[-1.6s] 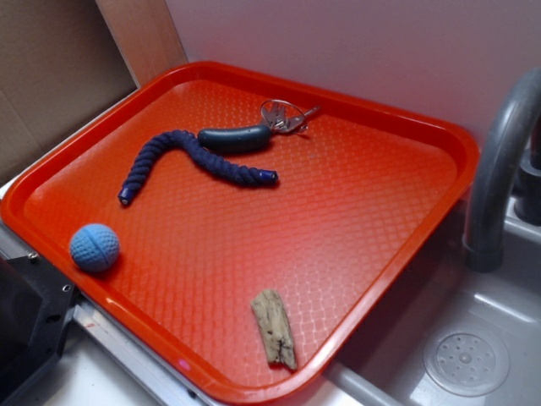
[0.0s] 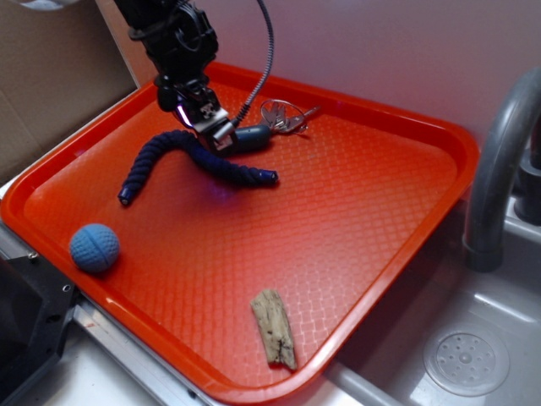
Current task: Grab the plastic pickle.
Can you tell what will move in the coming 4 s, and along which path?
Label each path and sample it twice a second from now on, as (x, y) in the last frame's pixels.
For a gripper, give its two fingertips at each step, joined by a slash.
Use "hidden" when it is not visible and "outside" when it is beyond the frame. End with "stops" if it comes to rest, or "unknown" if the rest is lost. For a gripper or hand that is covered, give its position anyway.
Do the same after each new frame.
dark green plastic pickle: (234, 139) (238, 137) (241, 137) (241, 137) (241, 137) (239, 137) (237, 138) (178, 137) (105, 83)
dark blue twisted rope: (191, 156) (191, 156) (191, 156) (191, 156) (191, 156) (191, 156) (191, 156) (168, 173) (167, 175)
robot's right gripper: (197, 112)/(222, 134) (205, 121)/(223, 140) (204, 122)/(221, 140) (180, 63)/(188, 77) (215, 81)/(212, 106) (256, 124)/(253, 156) (263, 130)/(265, 148) (227, 124)/(235, 138) (93, 36)/(114, 36)

